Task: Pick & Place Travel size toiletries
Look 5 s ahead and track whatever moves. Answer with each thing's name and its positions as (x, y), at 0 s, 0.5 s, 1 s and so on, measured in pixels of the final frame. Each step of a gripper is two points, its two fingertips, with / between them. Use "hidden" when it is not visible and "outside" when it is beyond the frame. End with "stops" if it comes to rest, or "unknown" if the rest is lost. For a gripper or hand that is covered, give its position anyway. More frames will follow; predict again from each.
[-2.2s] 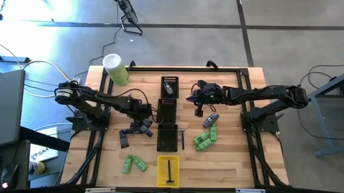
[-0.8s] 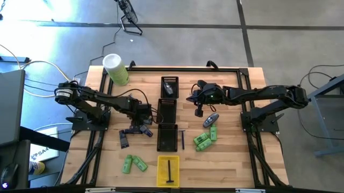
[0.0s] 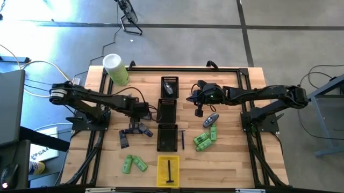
dark blue toiletry tube: (145, 117) (148, 111) (156, 106) (163, 102) (167, 102) (167, 104) (167, 105) (167, 108) stops
robot's left gripper: (139, 114)/(139, 118) (142, 110)/(142, 114) (153, 106)/(154, 110) (161, 104)/(163, 107) (164, 105)/(167, 108) (164, 105)/(167, 108) (164, 108)/(167, 111) (164, 108)/(167, 111) (164, 107)/(168, 112) (165, 105)/(167, 109) (159, 105)/(161, 108)

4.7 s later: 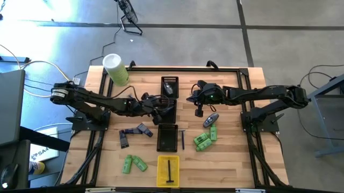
robot's left gripper: (162, 105)/(164, 108) (158, 109)/(159, 113) (155, 119)/(155, 123) (153, 131)/(152, 135) (150, 138)/(149, 142) (147, 145)/(145, 149) (147, 145)/(145, 149) (148, 144)/(147, 148) stops

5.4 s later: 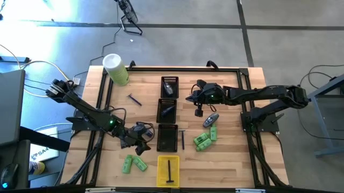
robot's left gripper: (147, 143)/(150, 149) (137, 158)/(142, 162) (125, 159)/(132, 161) (120, 163)/(128, 166) (121, 160)/(128, 164) (122, 151)/(129, 154) (120, 152)/(129, 155) (123, 149)/(132, 152) (122, 150)/(131, 153) (120, 152)/(129, 155) (121, 153)/(130, 156)

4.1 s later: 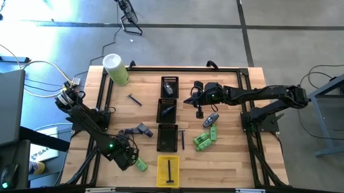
small green bottle: hidden hidden hidden hidden hidden hidden (128, 158) (129, 153) (132, 145) (145, 135) (159, 129)
robot's left gripper: (121, 151)/(130, 153) (120, 152)/(129, 155) (121, 154)/(130, 156) (121, 156)/(130, 158) (121, 156)/(130, 159) (122, 157)/(130, 159) (123, 157)/(129, 159) (122, 155)/(127, 157) (130, 145)/(135, 148) (145, 134)/(149, 138) (159, 124)/(163, 128)

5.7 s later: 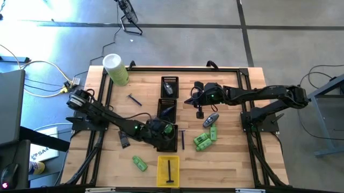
robot's left gripper: (166, 130)/(170, 134) (166, 132)/(170, 137) (166, 133)/(170, 137) (166, 133)/(170, 138) (167, 130)/(169, 133) (165, 126)/(165, 127) (164, 129)/(164, 129) (160, 129)/(160, 129) (156, 133)/(156, 133) (146, 132)/(146, 132) (137, 130)/(137, 130)
robot's right gripper: (185, 102)/(185, 102) (185, 102)/(185, 102) (185, 102)/(185, 102) (185, 102)/(185, 102) (185, 102)/(185, 102) (185, 102)/(185, 102) (185, 102)/(185, 102) (185, 102)/(185, 102) (185, 102)/(185, 102) (185, 103)/(185, 103) (184, 111)/(184, 111)

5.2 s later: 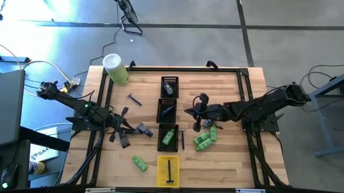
robot's left gripper: (135, 130)/(135, 131) (135, 130)/(134, 130) (134, 127)/(134, 127) (133, 119)/(133, 119) (132, 118)/(132, 118) (135, 121)/(135, 121) (136, 122)/(136, 122) (139, 110)/(139, 110) (138, 106)/(138, 106) stops
robot's right gripper: (185, 110)/(185, 110) (186, 110)/(186, 110) (185, 95)/(186, 95) (187, 73)/(187, 73) (191, 66)/(191, 66) (191, 63)/(191, 63) (191, 62)/(191, 62) (190, 65)/(190, 65) (191, 77)/(191, 77) (201, 93)/(201, 93) (202, 107)/(202, 107)

